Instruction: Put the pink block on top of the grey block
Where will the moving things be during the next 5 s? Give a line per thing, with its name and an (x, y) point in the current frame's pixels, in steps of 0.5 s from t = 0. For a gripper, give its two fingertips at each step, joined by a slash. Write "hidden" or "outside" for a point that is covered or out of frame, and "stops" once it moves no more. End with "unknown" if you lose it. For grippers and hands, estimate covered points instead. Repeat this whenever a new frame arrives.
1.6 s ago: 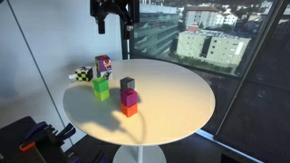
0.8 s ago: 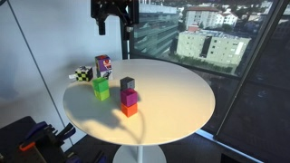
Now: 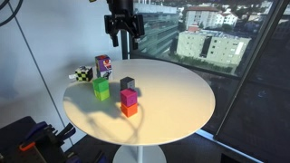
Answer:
gripper: (135, 50)/(117, 47) (136, 64)/(119, 60) (136, 78)/(120, 73) (137, 91)/(121, 86) (138, 98)/(123, 92) (138, 96)/(124, 91) (139, 93)/(125, 88) (137, 92)/(124, 87) (136, 95)/(124, 90) (134, 100)/(126, 96) (133, 95)/(126, 92)

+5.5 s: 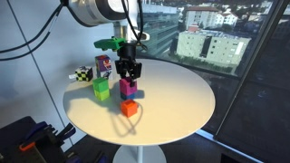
pink block: (128, 86) (130, 78) (131, 75) (131, 75) (130, 75) (128, 74) stops
gripper: (132, 87)/(125, 85) (134, 79)/(126, 77) (135, 76)/(127, 74) (135, 76)/(128, 74) (134, 75)/(127, 74) (133, 74)/(125, 73) (132, 75)/(125, 74) (133, 75)/(123, 74) (133, 72)/(121, 70) (130, 66)/(118, 64) (123, 60)/(108, 58)

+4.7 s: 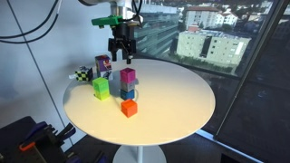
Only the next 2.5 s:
gripper: (128, 64)/(115, 62) (120, 57)/(105, 55) (114, 44)/(97, 42) (107, 27)/(90, 26) (105, 17)/(86, 18) (107, 13)/(89, 15)

